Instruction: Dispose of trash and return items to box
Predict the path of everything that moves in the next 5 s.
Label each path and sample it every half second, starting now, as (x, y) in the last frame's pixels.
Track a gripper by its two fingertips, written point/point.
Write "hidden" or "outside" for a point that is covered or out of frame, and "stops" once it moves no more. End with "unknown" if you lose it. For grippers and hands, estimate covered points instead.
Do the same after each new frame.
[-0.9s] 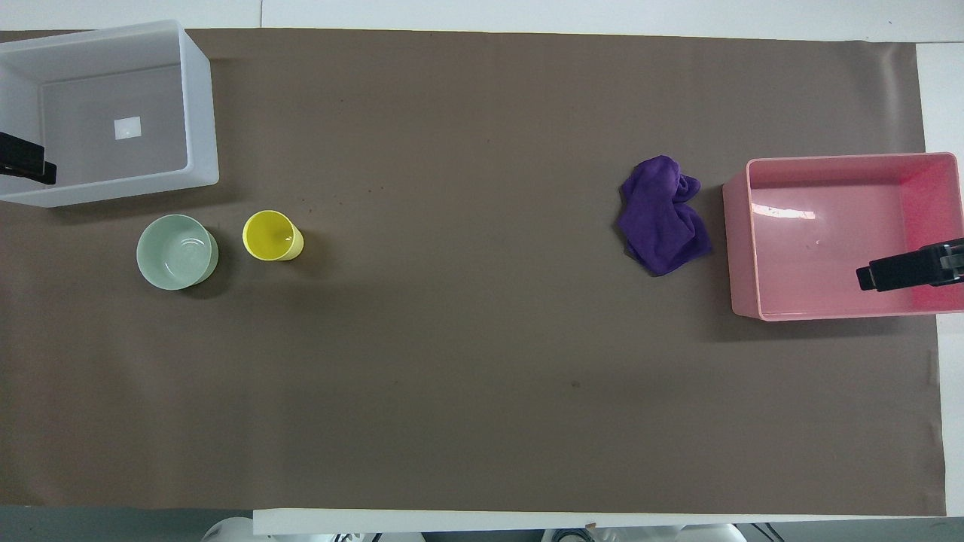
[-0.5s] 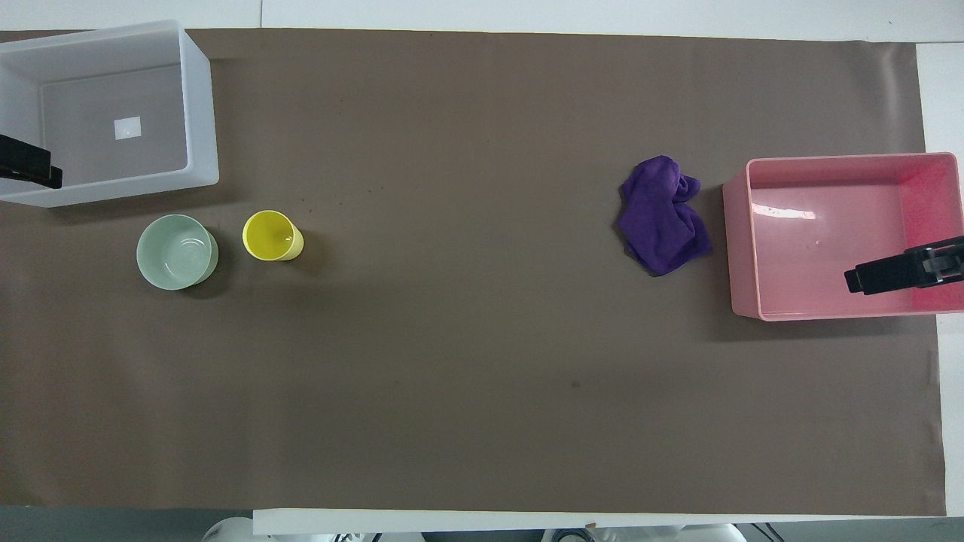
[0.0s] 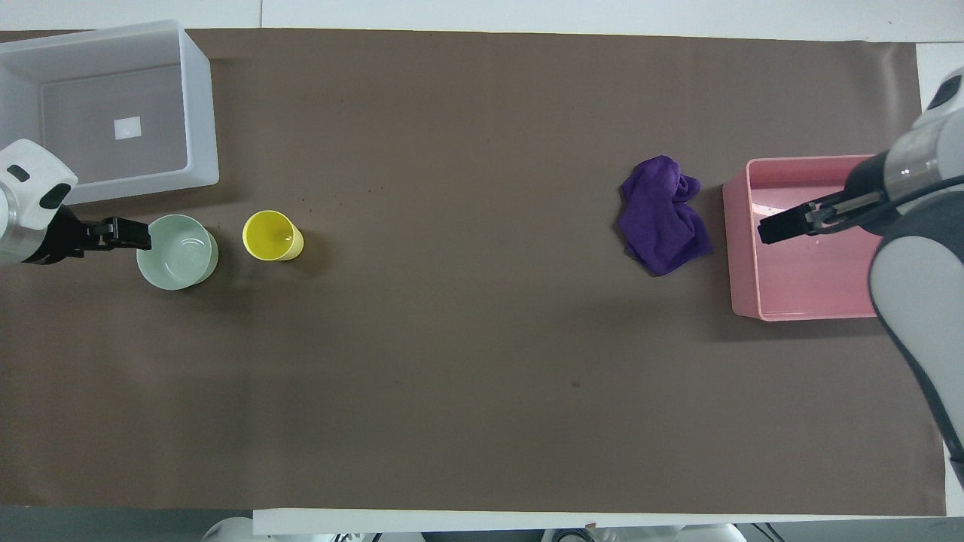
pale green bowl: (176, 251) (176, 251) (178, 253) (153, 227) (102, 151) (110, 116) (148, 148) (152, 154) stops
purple cloth: (663, 215) (663, 215) (664, 215) (668, 214) (711, 210) (824, 222) (870, 254) (826, 257) (803, 259) stops
robot's left gripper: (139, 240)/(75, 247) (170, 262)/(114, 270) (169, 267)/(149, 272) (108, 242)/(106, 242) (44, 148)/(42, 149) (80, 134)/(78, 135) (118, 165)/(116, 166) (109, 139)/(72, 154) (36, 141)/outside (96, 183)/(19, 204) (237, 220)/(180, 239)
robot's right gripper: (838, 216)/(768, 235) (724, 186)/(669, 205) (679, 189)/(635, 205) (657, 197)/(645, 202) (696, 185)/(690, 187) (846, 197)/(839, 198) (873, 233)/(866, 233) (820, 241)/(807, 242) (855, 229)/(800, 236) (806, 209)/(742, 214) (906, 226)/(826, 233)

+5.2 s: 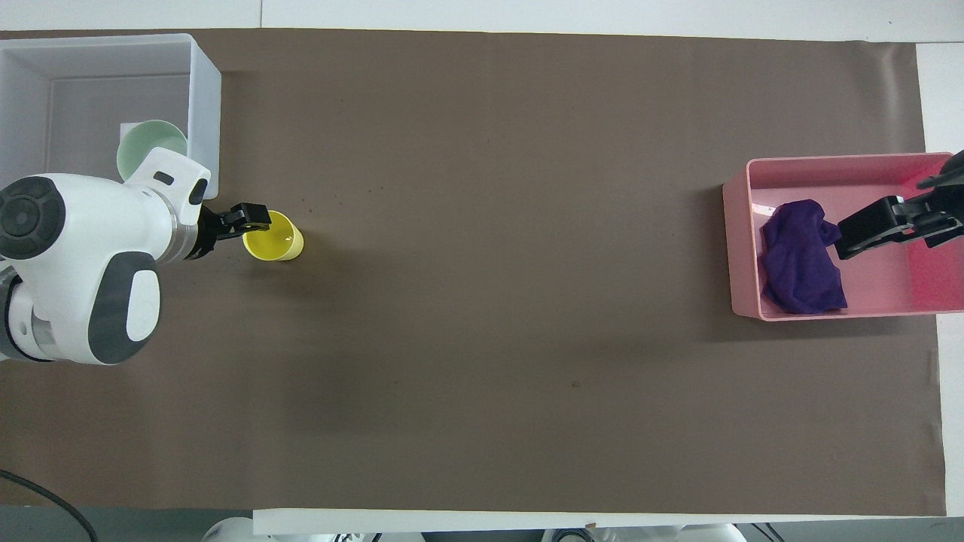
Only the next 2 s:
yellow cup: (273, 236) (275, 233) (210, 182) (162, 151) (148, 148)
robot's left gripper: (261, 222)/(211, 240) (253, 232)/(247, 234) (221, 202)/(219, 203) (35, 120)/(33, 121) (110, 153)/(108, 154)
robot's right gripper: (926, 240)/(843, 251) (916, 269)/(836, 282) (917, 255)/(837, 268) (916, 239)/(835, 252) (917, 238)/(836, 250)

